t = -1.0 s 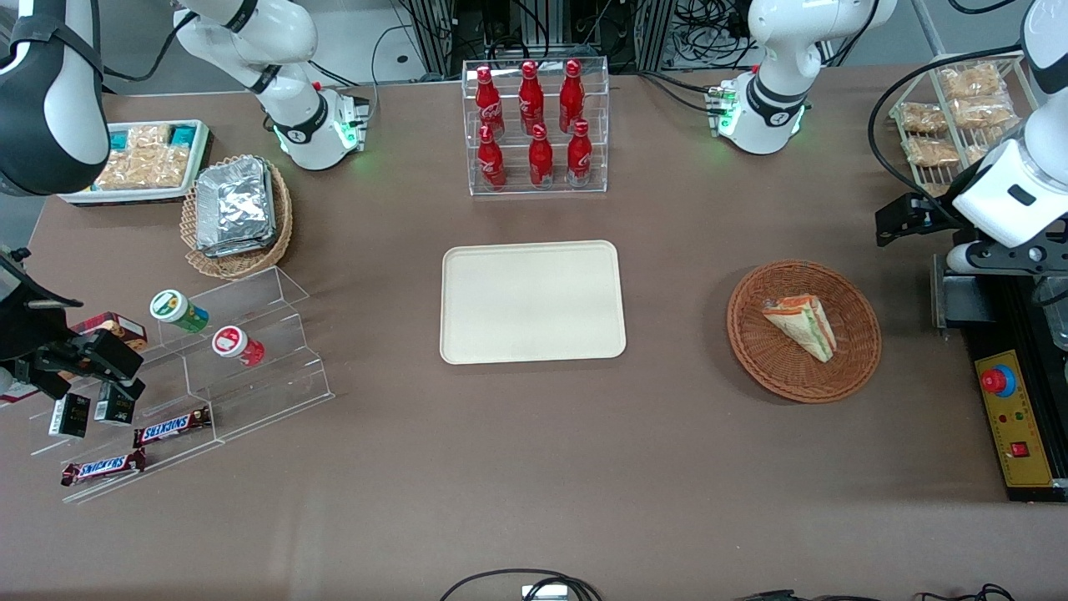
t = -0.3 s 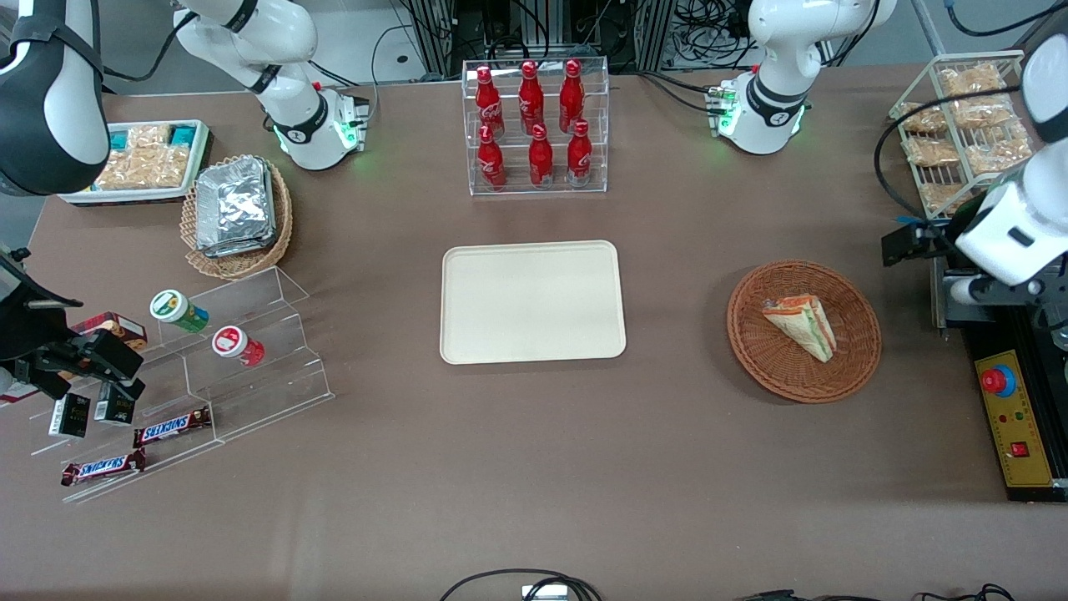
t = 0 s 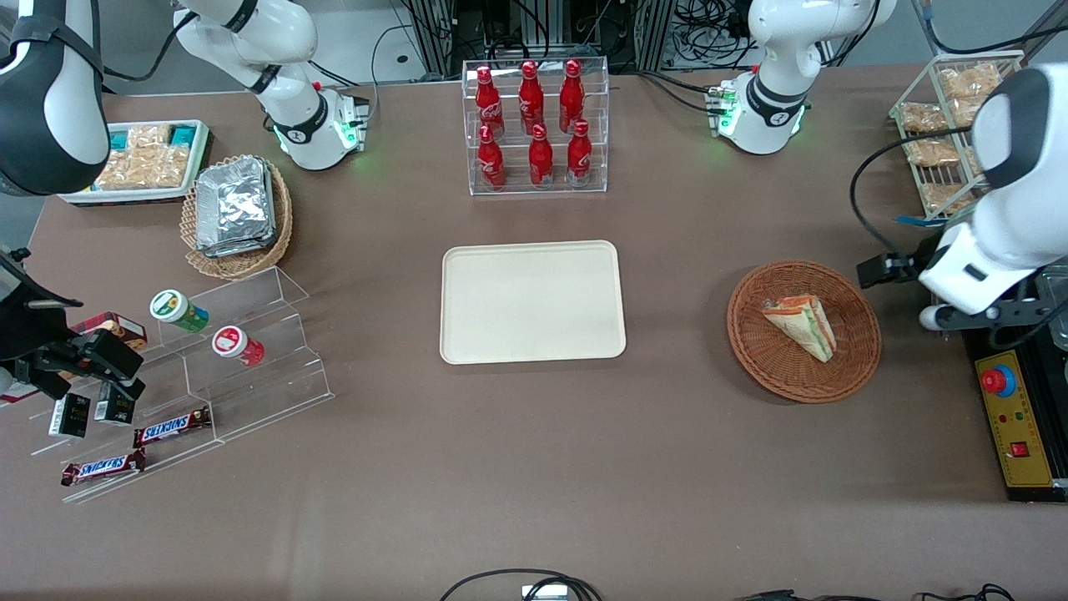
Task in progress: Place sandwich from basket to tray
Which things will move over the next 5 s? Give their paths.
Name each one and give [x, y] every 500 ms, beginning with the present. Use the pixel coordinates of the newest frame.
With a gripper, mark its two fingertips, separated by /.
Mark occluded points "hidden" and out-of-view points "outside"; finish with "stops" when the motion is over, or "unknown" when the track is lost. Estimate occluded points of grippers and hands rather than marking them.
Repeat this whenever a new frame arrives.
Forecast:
wrapped triangular sandwich: [803, 324] [803, 324] [803, 324] [803, 324] [803, 324] [804, 325] [810, 327] [803, 325] [772, 327] [717, 311] [655, 286]
gripper: [865, 282]/[927, 277] [831, 307]/[881, 292] [813, 313]/[854, 293] [801, 317]/[837, 294] [791, 323]/[824, 300] [794, 324]/[808, 313] [802, 325]/[809, 319] [821, 313]/[829, 308] [775, 308]/[785, 306] [705, 289]/[715, 289] [639, 258]/[649, 259]

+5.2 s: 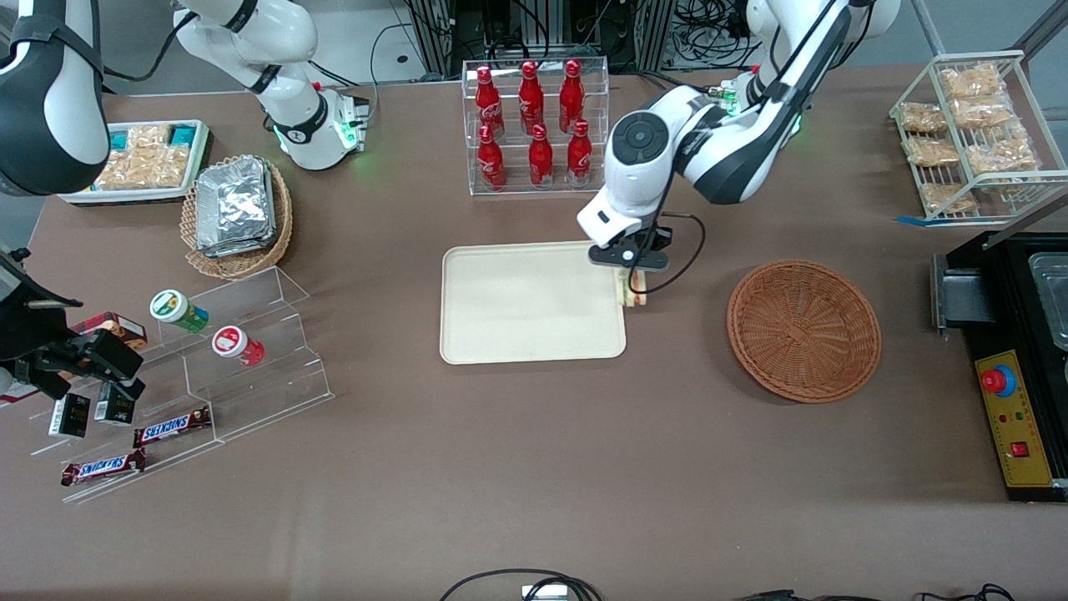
wrapped triangular sandwich: [634, 277] [606, 279] [585, 283] [577, 285] [577, 285] [577, 285] hidden [577, 285] stops
gripper: [625, 253]/[635, 254] [597, 259]/[606, 260] [579, 272]/[588, 273] [571, 271]/[579, 271] [563, 273]/[593, 275] [556, 288]/[600, 287] [569, 304]/[615, 299] [611, 326]/[661, 312] [693, 346]/[744, 322] [776, 318]/[835, 301] [866, 275]/[932, 266]

